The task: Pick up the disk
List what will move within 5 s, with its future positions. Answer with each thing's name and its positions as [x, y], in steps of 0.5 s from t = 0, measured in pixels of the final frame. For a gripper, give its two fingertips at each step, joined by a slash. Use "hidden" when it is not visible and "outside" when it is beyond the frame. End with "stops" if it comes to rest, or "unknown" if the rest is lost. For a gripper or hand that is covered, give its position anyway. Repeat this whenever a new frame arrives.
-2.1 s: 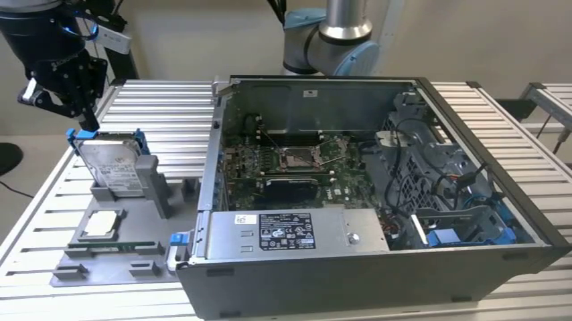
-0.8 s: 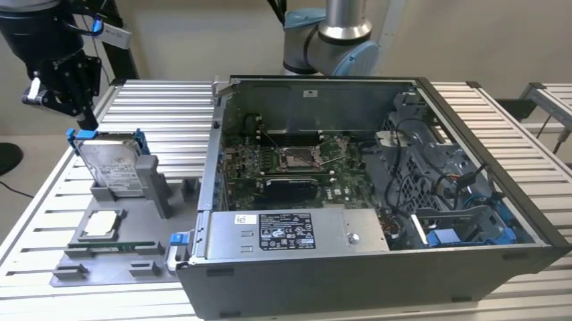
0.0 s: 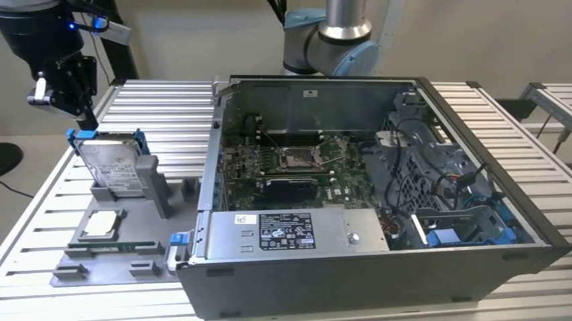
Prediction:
gripper: [90, 127]/[90, 127] [85, 127]/[85, 127] [79, 128]/[79, 128] [79, 128]/[79, 128] [79, 128]/[79, 128] [80, 128]/[80, 128] [84, 132]/[84, 132] [87, 135]/[87, 135] [95, 115]/[77, 149] [97, 119]/[81, 153] [100, 123]/[85, 157]

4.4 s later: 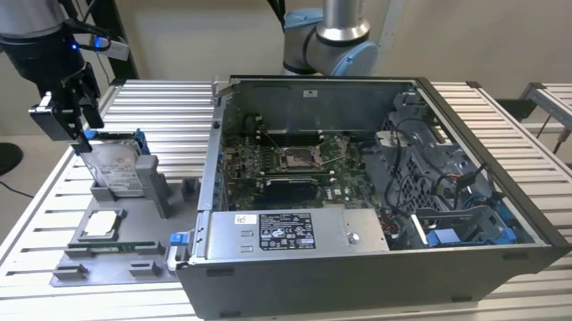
gripper: [97, 118]/[80, 152] [99, 123]/[84, 156] [102, 128]/[88, 162] [103, 130]/[89, 164] [104, 132]/[91, 167] [106, 134]/[92, 168] stops

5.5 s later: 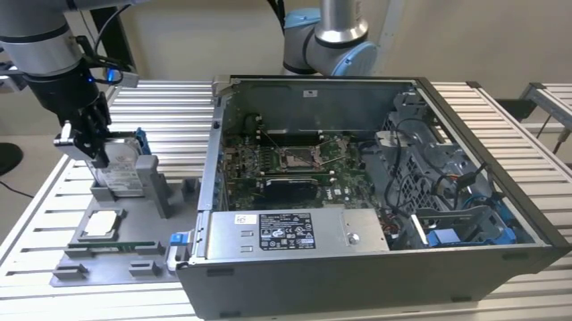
gripper: [108, 137]/[94, 171] [105, 159]/[105, 159] stops

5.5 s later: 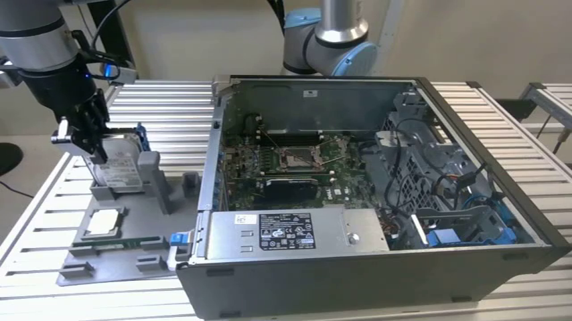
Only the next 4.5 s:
hard disk in blue caddy: [114, 160] [114, 158] [113, 158] [112, 156] [110, 152] [108, 145] [106, 138] [106, 133] [104, 126] [102, 119]
gripper: [103, 155]/[103, 155] [102, 154]/[102, 154] [101, 153]/[101, 153] [99, 151]/[99, 151] [96, 146]/[96, 146] [92, 137]/[92, 137] [90, 132]/[90, 132] [91, 129]/[91, 129] [87, 120]/[87, 120] [83, 111]/[83, 111]

